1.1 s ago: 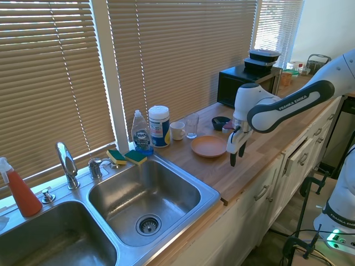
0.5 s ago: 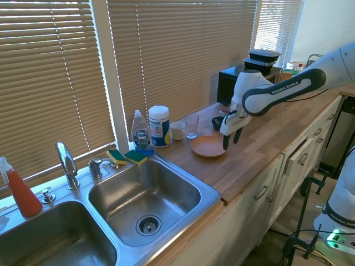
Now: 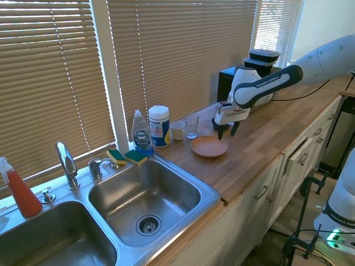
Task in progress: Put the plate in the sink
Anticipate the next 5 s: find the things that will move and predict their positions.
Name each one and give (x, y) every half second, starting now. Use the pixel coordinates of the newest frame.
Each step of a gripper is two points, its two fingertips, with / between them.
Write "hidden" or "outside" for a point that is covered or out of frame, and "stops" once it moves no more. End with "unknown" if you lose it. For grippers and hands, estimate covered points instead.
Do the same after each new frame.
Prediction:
orange plate: (209, 146) (209, 146) (209, 146) (208, 147) (206, 148) (203, 149) (195, 153) (179, 164) (166, 175) (158, 188) (149, 201)
gripper: (231, 135)/(220, 138) (227, 136)/(216, 138) (224, 139)/(213, 141) (221, 141)/(212, 142) (217, 142)/(213, 143) (214, 143)/(214, 143) (215, 140)/(215, 140) (203, 142)/(203, 142) (171, 164)/(171, 164) (154, 184)/(154, 184) (152, 186)/(152, 186)

